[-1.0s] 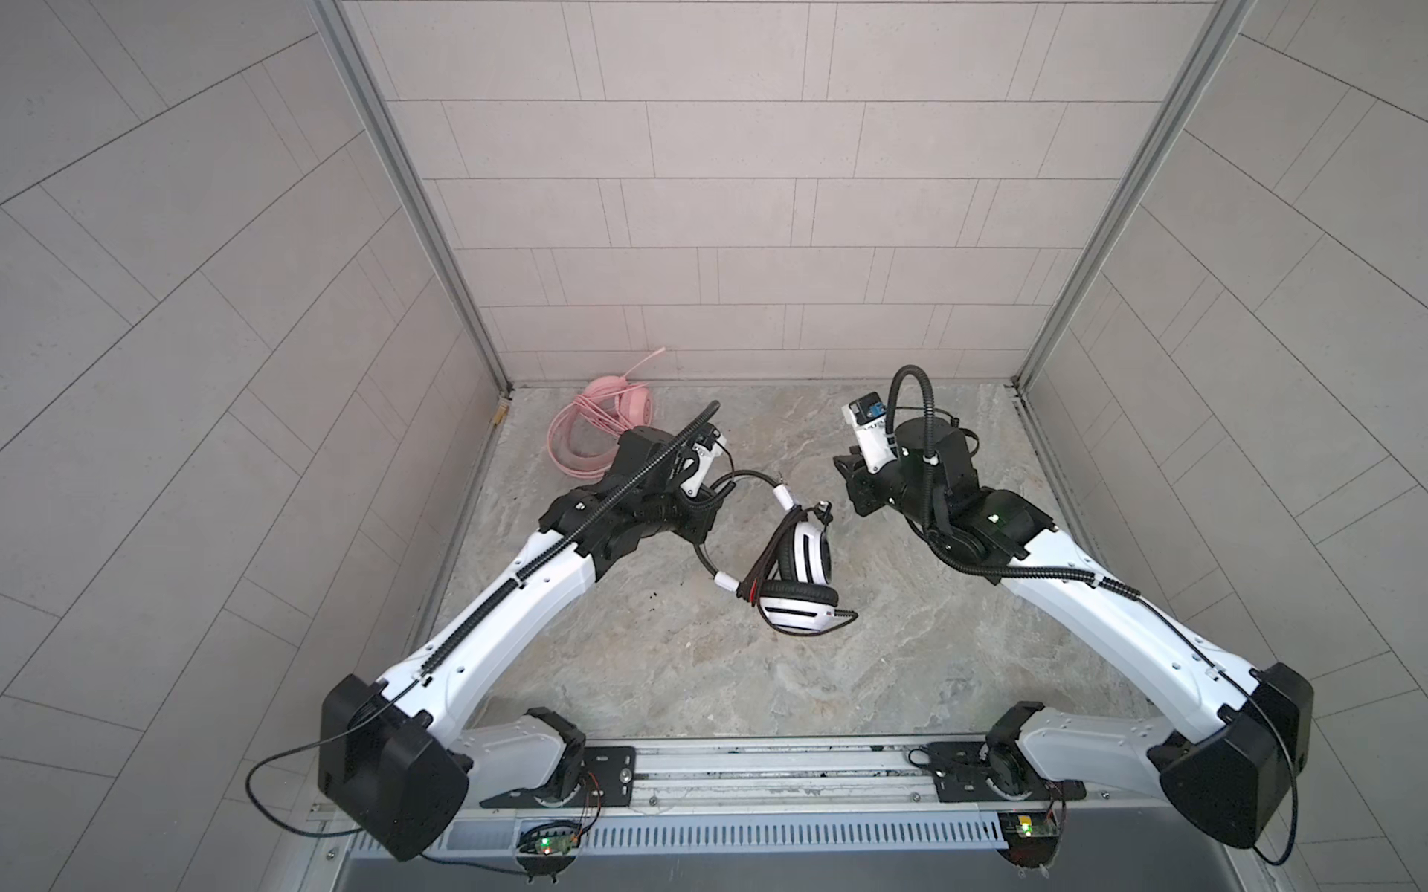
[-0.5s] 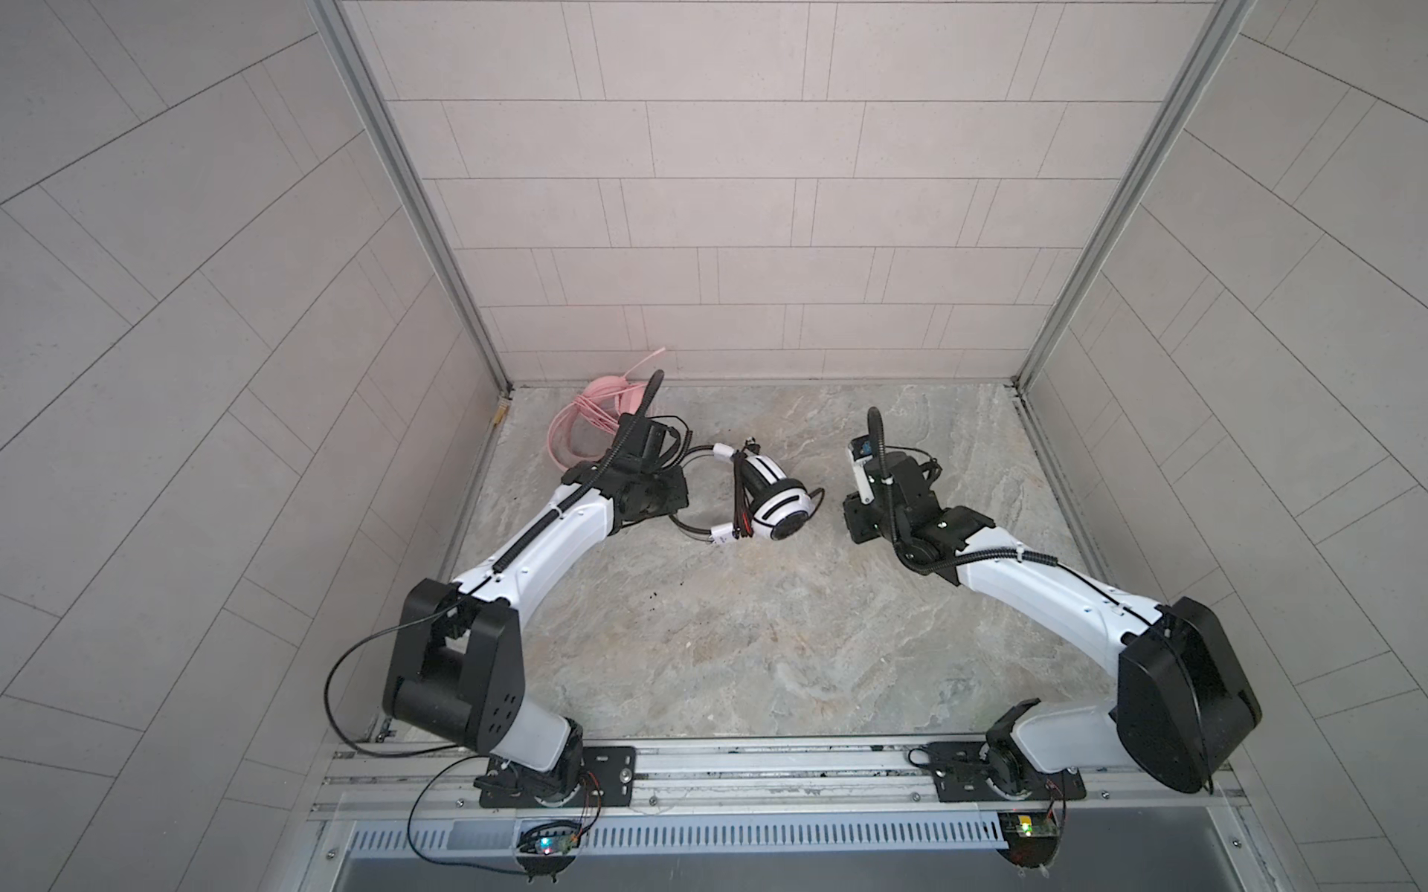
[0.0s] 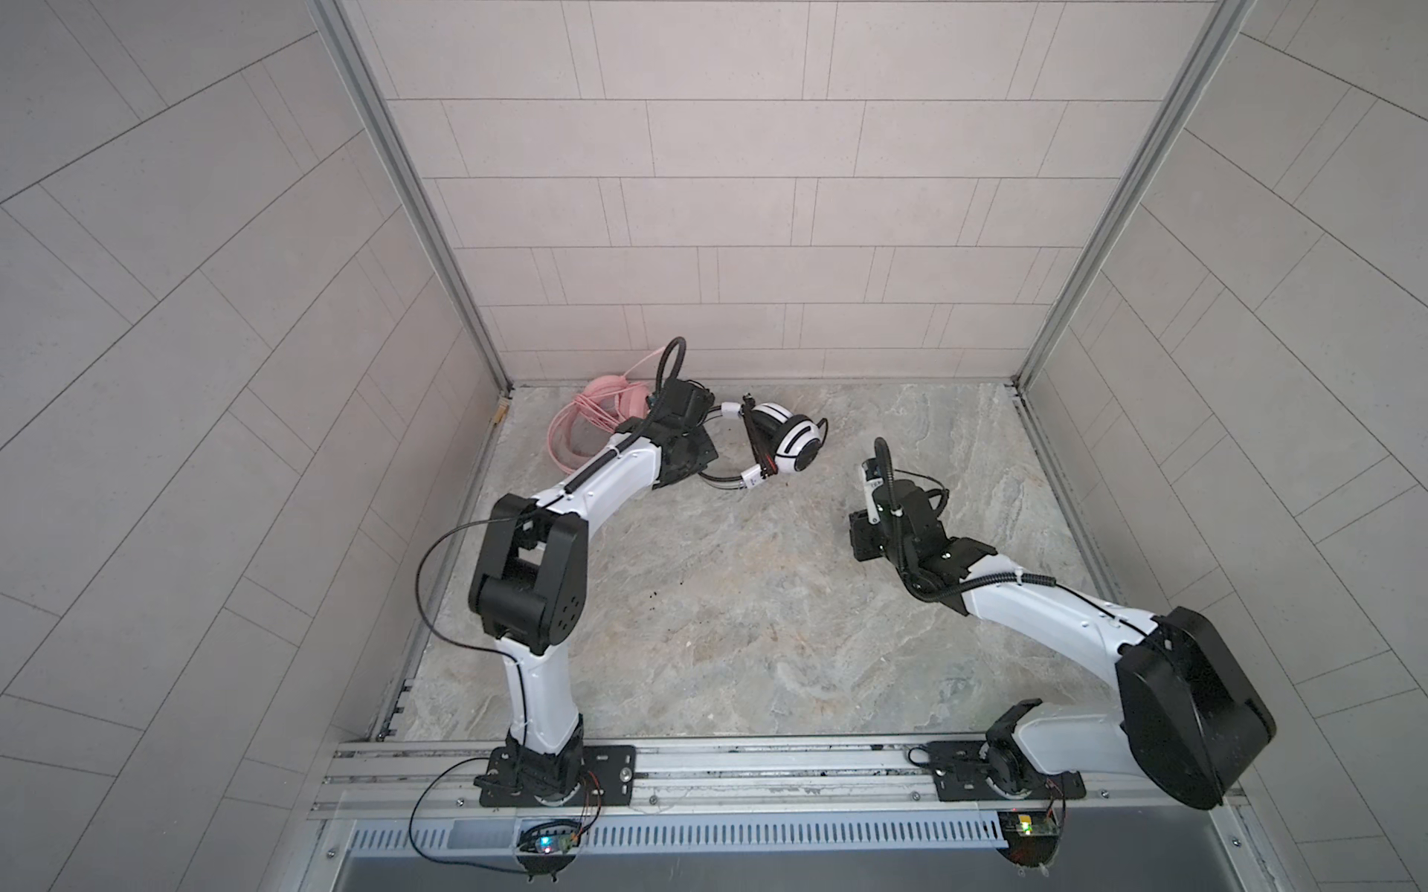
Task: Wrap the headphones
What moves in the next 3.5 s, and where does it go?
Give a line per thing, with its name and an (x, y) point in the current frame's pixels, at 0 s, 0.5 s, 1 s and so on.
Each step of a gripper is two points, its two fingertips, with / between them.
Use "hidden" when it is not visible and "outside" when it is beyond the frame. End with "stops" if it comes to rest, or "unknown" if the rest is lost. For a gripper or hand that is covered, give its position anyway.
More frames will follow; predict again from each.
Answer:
black and white headphones: (761, 442) (806, 441) (835, 457) stops
left gripper: (701, 437)/(705, 446) (746, 437)/(749, 447) (762, 448)/(768, 461) (669, 456)/(702, 478) (576, 523)/(619, 530) (561, 531)/(606, 534) (568, 509)/(620, 511) (571, 511)/(622, 513)
right gripper: (864, 544)/(872, 524) (867, 543)/(880, 523) (873, 543)/(889, 523) (897, 536)/(921, 519) (953, 531)/(990, 521) (947, 537)/(991, 532) (933, 526)/(981, 522) (930, 526)/(979, 522)

